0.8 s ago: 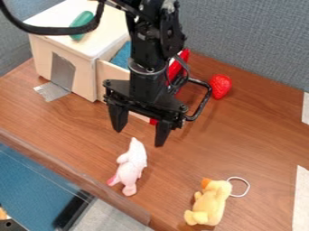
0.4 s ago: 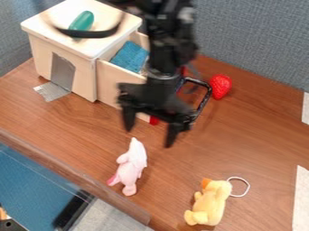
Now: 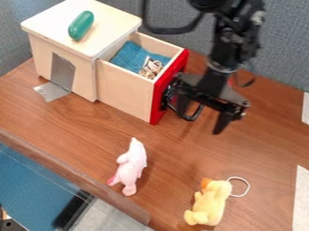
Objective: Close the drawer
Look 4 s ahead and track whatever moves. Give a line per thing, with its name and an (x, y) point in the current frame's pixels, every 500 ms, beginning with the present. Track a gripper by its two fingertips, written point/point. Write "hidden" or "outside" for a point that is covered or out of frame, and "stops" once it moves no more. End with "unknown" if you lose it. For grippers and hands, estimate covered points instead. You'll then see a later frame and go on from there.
wooden drawer with red front: (141, 77) (141, 77) (141, 77) (139, 76) (127, 71) (107, 63) (93, 57) (91, 56) (88, 55)
black robot gripper: (180, 116)/(215, 134) (195, 103)/(224, 123) (193, 108)/(212, 122) (191, 111)/(201, 117) (179, 106)/(187, 111) (156, 98)/(164, 103) (143, 90)/(155, 97) (147, 83)/(167, 93) (151, 75)/(179, 89)

